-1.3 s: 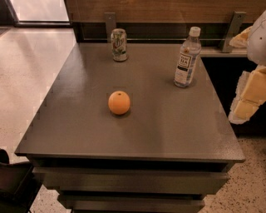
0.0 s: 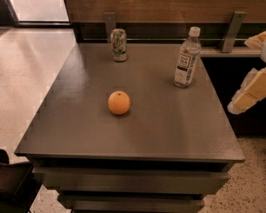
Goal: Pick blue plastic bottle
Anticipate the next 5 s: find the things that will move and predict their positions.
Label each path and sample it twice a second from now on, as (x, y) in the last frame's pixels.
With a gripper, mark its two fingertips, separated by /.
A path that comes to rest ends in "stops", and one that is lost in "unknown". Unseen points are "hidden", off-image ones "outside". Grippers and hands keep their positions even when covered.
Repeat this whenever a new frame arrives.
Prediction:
robot gripper: (232, 109)/(246, 42) (222, 99)/(250, 45) (210, 82)/(248, 40) (202, 70)/(238, 33) (194, 66)/(228, 33) (186, 66)/(217, 37) (178, 66)/(207, 41) (177, 59)/(196, 44) (176, 56)/(190, 45) stops

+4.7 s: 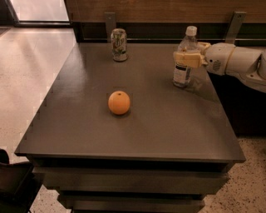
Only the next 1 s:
clear plastic bottle with white cap: (185, 58) (187, 55) (193, 47)
robot gripper: (175, 56)/(189, 45) (177, 53)/(191, 42) (182, 44)/(197, 34)

